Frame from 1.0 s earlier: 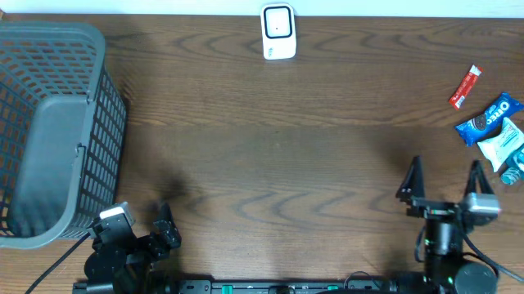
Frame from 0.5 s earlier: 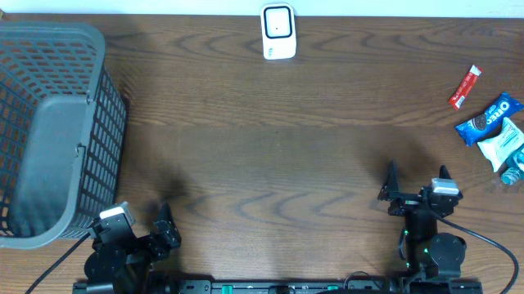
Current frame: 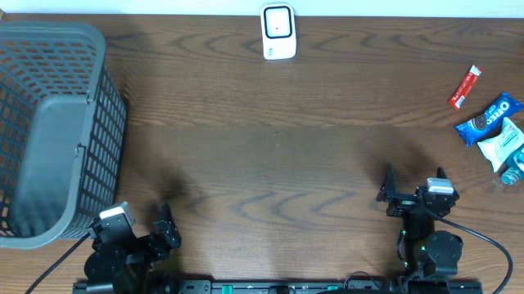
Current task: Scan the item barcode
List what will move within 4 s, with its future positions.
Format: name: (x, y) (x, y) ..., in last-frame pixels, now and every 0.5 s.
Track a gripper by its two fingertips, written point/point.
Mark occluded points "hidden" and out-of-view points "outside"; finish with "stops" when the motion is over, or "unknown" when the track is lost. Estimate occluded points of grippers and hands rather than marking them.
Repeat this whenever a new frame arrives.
robot's left gripper: (123, 218)/(165, 206) (123, 218)/(165, 206) (124, 175)/(165, 167) (130, 172)/(173, 168) (136, 167)/(180, 168) stops

